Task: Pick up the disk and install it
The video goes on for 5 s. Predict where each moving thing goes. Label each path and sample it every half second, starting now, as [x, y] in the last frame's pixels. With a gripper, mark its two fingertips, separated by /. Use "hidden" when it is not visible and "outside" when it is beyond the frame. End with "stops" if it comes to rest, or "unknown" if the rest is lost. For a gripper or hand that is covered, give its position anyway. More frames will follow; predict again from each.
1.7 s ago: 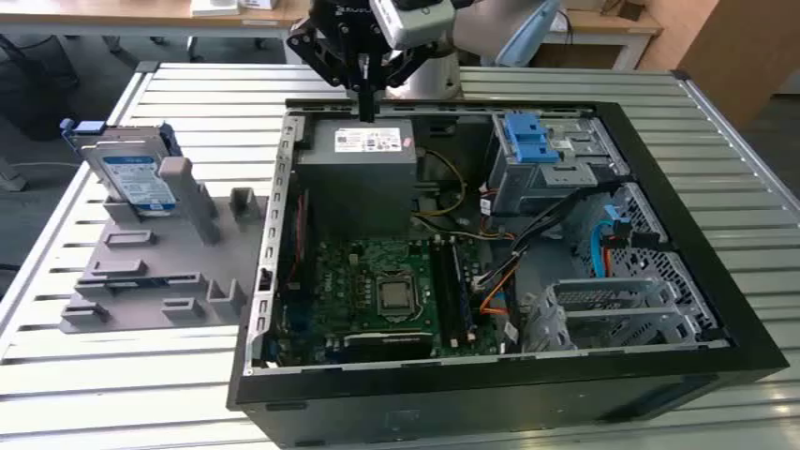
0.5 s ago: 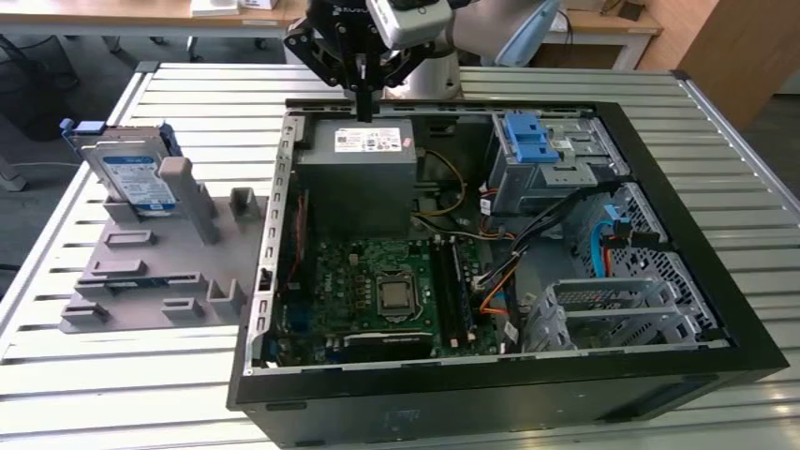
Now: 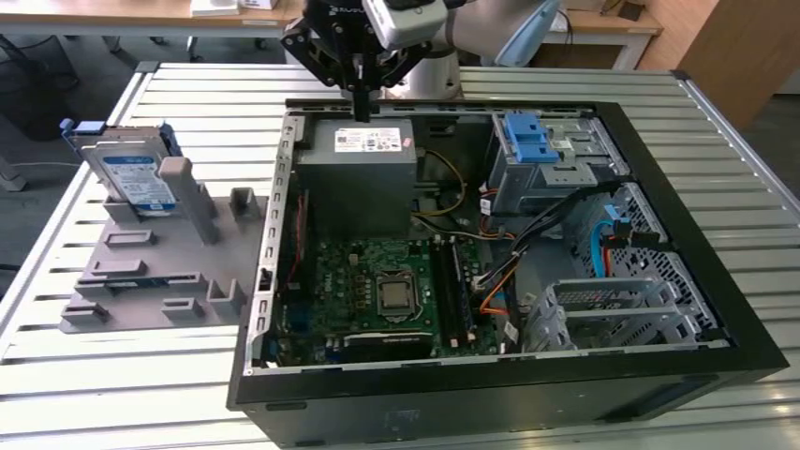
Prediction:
gripper: [364, 118]/[363, 118] [362, 118]/[362, 118] [361, 118]/[361, 118] [360, 118]/[359, 118] [359, 118]/[358, 118] [357, 118]/[357, 118] [357, 118]/[356, 118] [357, 118]/[356, 118] [356, 118]/[356, 118] [353, 118]/[352, 118] [347, 118]/[346, 118]

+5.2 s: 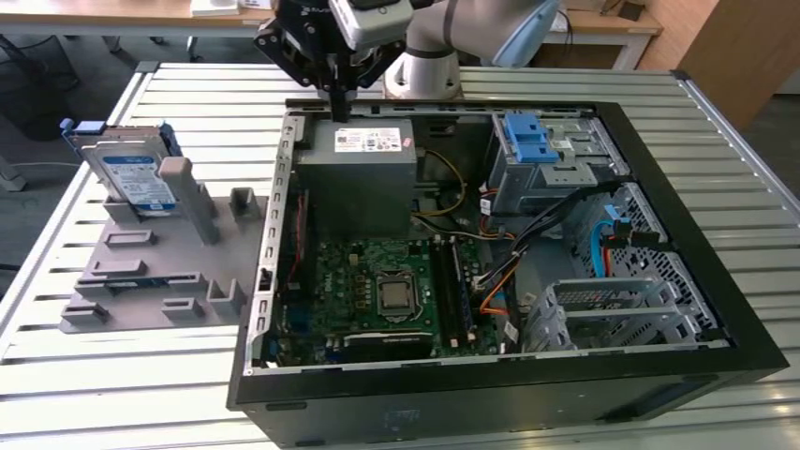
gripper: [342, 118]/[342, 118] [337, 118]/[336, 118] [330, 119]/[329, 119] [321, 119]/[320, 119] [318, 119]/[318, 119] [318, 119]/[317, 119] [316, 119]/[315, 119] [313, 119]/[313, 119] [312, 119]/[311, 119] stops

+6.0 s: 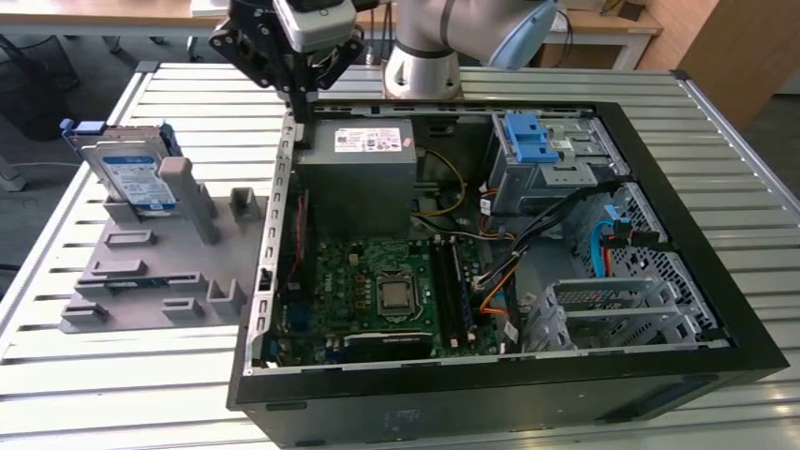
gripper: [305, 119]/[304, 119] [301, 119]/[300, 119] [297, 118]/[297, 118] [295, 116]/[295, 116] [286, 116]/[286, 116] [278, 116]/[277, 116] [272, 115]/[271, 115] [265, 114]/[265, 114] stops

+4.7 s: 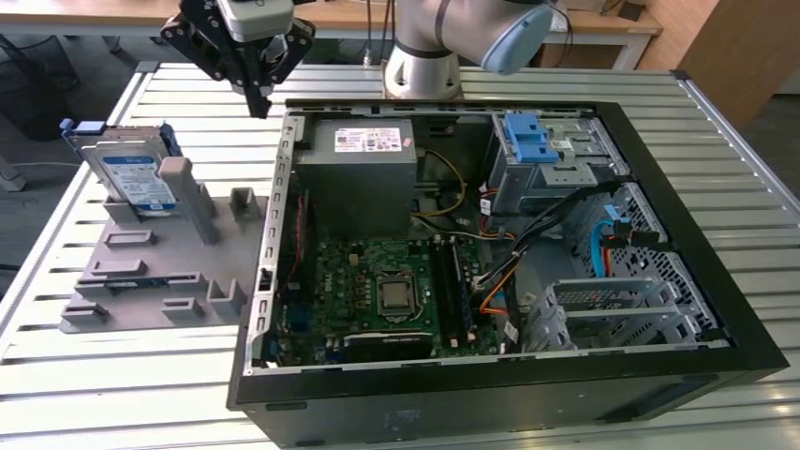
gripper: [261, 114]/[261, 114] [259, 114]/[259, 114] [254, 114]/[253, 114] [249, 112]/[248, 112] [244, 110]/[244, 110] [240, 108]/[240, 108] [236, 107]/[236, 107] [233, 106]/[233, 106] [230, 105]/[230, 105] [225, 103]/[225, 103] [221, 102]/[220, 102]

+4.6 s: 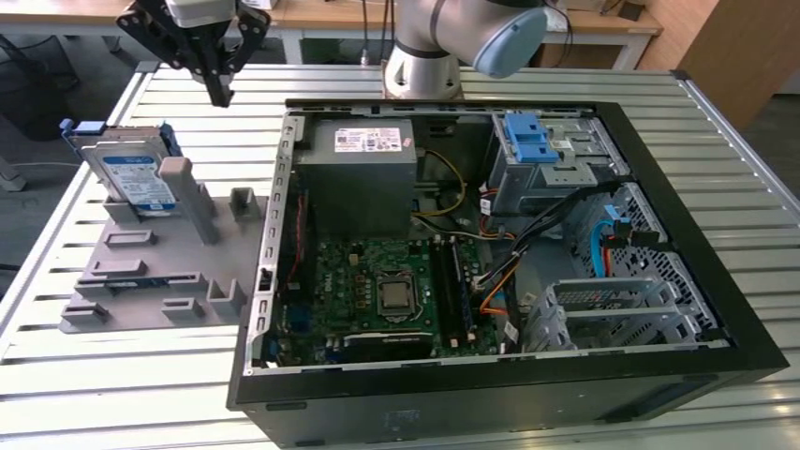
gripper: [224, 103]/[224, 103] [220, 102]/[219, 102] [214, 101]/[213, 101] [208, 101]/[207, 101] [202, 100]/[202, 100] [198, 100]/[197, 100] [196, 100]/[195, 100] [195, 100]/[195, 100] [194, 100]/[194, 100] [191, 100]/[190, 100] [187, 100]/[186, 100]

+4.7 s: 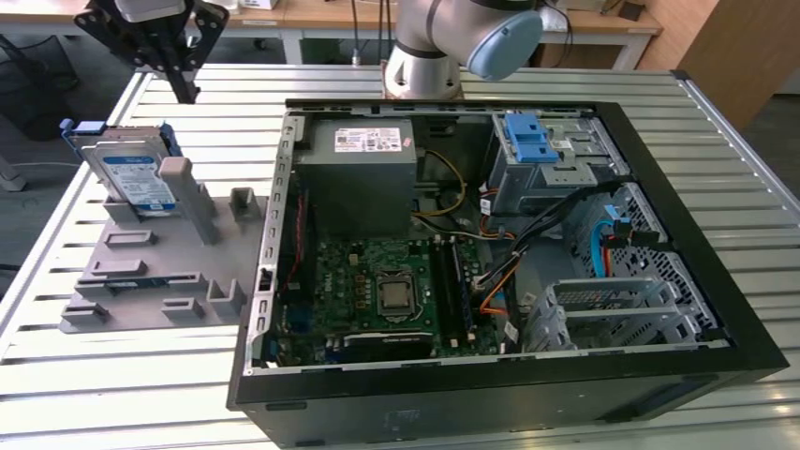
gripper: [189, 100]/[189, 100] [186, 100]/[185, 100] [183, 100]/[182, 100] [180, 99]/[180, 99] [178, 99]/[178, 99] [176, 99]/[175, 99] [173, 99]/[173, 99] [171, 99]/[171, 99] [169, 99]/[169, 99] stops

